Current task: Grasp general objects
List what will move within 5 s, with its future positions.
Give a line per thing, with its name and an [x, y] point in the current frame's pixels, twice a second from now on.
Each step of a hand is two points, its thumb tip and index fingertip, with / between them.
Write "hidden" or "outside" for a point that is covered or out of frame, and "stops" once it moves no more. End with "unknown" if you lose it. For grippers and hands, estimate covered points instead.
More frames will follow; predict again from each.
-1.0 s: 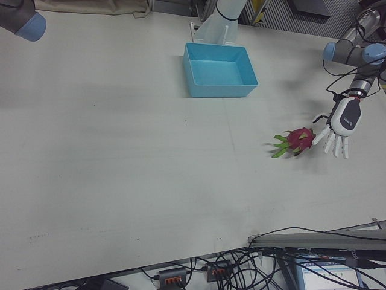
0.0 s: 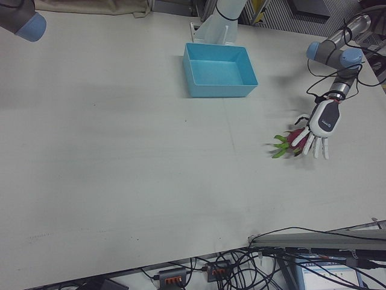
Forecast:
red dragon fruit with green leaves: [296, 141] [294, 137] [293, 133] [295, 129] [287, 113] [270, 87] [254, 60] [231, 40] [226, 35] [217, 49] [210, 59]
white five-fingered robot hand: [296, 124]/[293, 145] [297, 124]/[294, 148] [299, 123]/[294, 148] [299, 120]/[294, 144] [291, 104]/[283, 128] [274, 77]/[264, 101] [257, 50]/[245, 74] [236, 31]/[222, 52] [232, 27]/[217, 47] [243, 28]/[217, 59] [252, 28]/[217, 68]

